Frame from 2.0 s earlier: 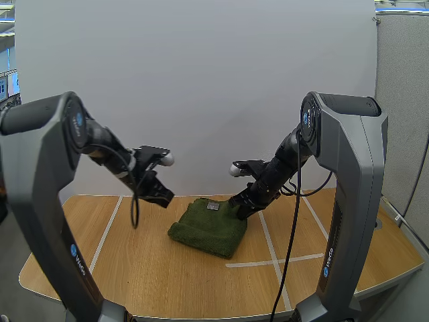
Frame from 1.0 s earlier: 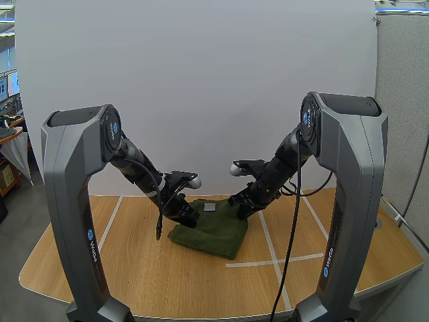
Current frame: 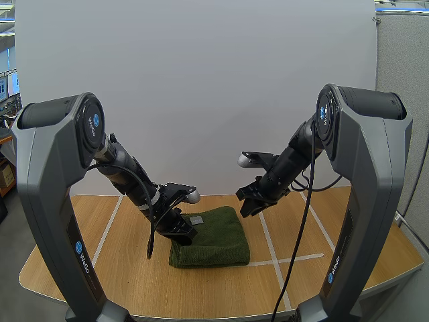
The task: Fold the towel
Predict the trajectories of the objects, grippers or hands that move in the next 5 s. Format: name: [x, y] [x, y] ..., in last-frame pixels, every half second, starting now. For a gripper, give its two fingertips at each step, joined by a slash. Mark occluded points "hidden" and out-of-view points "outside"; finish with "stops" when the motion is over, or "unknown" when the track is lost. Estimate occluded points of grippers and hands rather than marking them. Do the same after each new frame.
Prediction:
robot's left gripper: [188, 243]/[188, 243] [188, 241]/[188, 241] [194, 240]/[194, 240] [199, 238]/[199, 238] [203, 237]/[203, 237] [186, 200]/[186, 200] [192, 204]/[192, 204] [191, 212]/[191, 212] [179, 224]/[179, 224] [172, 222]/[172, 222] [183, 232]/[183, 232]
robot's right gripper: [242, 214]/[243, 214] [224, 224]/[225, 224] [232, 233]/[232, 233] [243, 233]/[243, 233] [251, 230]/[251, 230] [250, 209]/[250, 209] [249, 205]/[249, 205] [247, 220]/[247, 220] [253, 231]/[253, 231] [263, 227]/[263, 227] [253, 238]/[253, 238]

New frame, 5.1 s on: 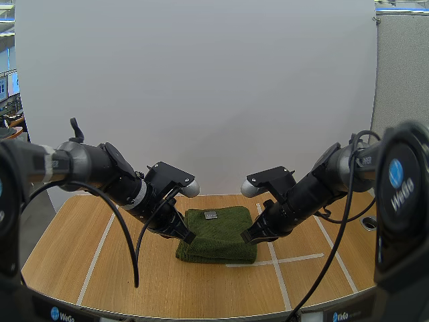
robot's left gripper: [184, 233]/[184, 233] [191, 231]/[191, 231] [191, 246]/[191, 246] [193, 252]/[193, 252] [194, 221]/[194, 221] [194, 196]/[194, 196] [194, 214]/[194, 214] [194, 222]/[194, 222] [194, 198]/[194, 198] [179, 205]/[187, 207] [161, 225]/[179, 224]
robot's right gripper: [252, 239]/[252, 239] [252, 242]/[252, 242] [249, 250]/[249, 250] [247, 256]/[247, 256] [246, 230]/[246, 230] [247, 204]/[247, 204] [245, 213]/[245, 213] [242, 221]/[242, 221] [253, 197]/[253, 197] [261, 205]/[261, 205] [265, 223]/[265, 223]

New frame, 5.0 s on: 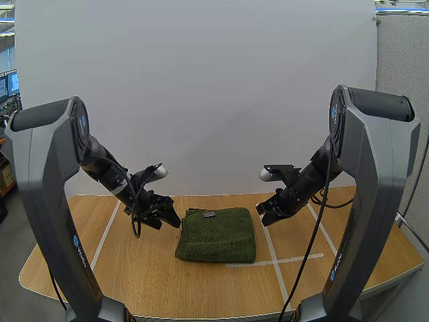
green towel: [217, 235] [217, 235] [217, 235] [217, 235] [225, 235] [235, 233] [230, 227] [200, 219] [155, 214] [110, 210] [83, 208]
robot's left gripper: [161, 225]/[179, 224] [172, 234]/[189, 230] [173, 233]/[190, 229] [188, 232]/[206, 231] [211, 236]/[228, 231] [223, 236]/[238, 232] [230, 232]/[234, 231] [191, 215]/[194, 213] [109, 192]/[113, 193] [80, 194]/[84, 196] [75, 202]/[78, 204]
robot's right gripper: [265, 223]/[265, 223] [260, 229]/[260, 229] [256, 235]/[256, 235] [253, 235]/[253, 235] [253, 235]/[253, 235] [253, 235]/[253, 235] [253, 235]/[253, 235] [261, 215]/[261, 215] [262, 217]/[262, 217] [260, 195]/[260, 195] [263, 181]/[263, 181]

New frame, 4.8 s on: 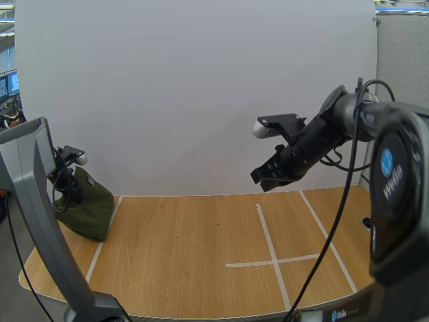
green towel: [83, 207] [83, 211] [82, 214] [80, 215] stops
robot's left gripper: [78, 197]/[81, 199] [74, 206]/[77, 208] [73, 205]/[75, 208] [70, 205]/[74, 209] [65, 197]/[79, 205] [40, 122]/[60, 128] [80, 69]/[81, 69] [162, 99]/[162, 99] [152, 110]/[152, 110] [119, 90]/[119, 90] [124, 115]/[124, 115]
robot's right gripper: [263, 186]/[263, 186] [265, 179]/[265, 179] [268, 177]/[268, 177] [268, 177]/[268, 177] [268, 177]/[268, 177] [269, 175]/[269, 175] [264, 153]/[264, 153] [267, 143]/[267, 143] [268, 136]/[268, 136] [291, 21]/[291, 21] [300, 73]/[300, 73]

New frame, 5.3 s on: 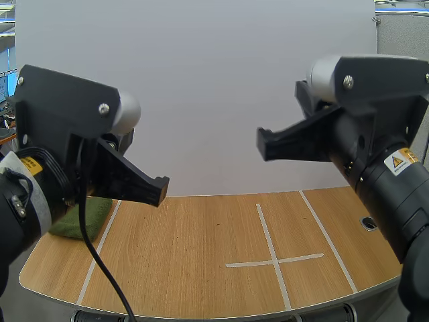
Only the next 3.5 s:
robot's left gripper: [128, 137]/[128, 137] [120, 135]/[120, 135] [111, 148]/[111, 148] [124, 202]/[124, 202] [123, 221]/[123, 221] [121, 228]/[121, 228] [126, 237]/[126, 237] [126, 237]/[126, 237]
robot's right gripper: [301, 96]/[301, 96] [324, 125]/[324, 125] [318, 138]/[318, 138] [300, 191]/[300, 191] [295, 223]/[295, 223] [288, 240]/[288, 240] [288, 247]/[288, 247] [288, 247]/[288, 247]

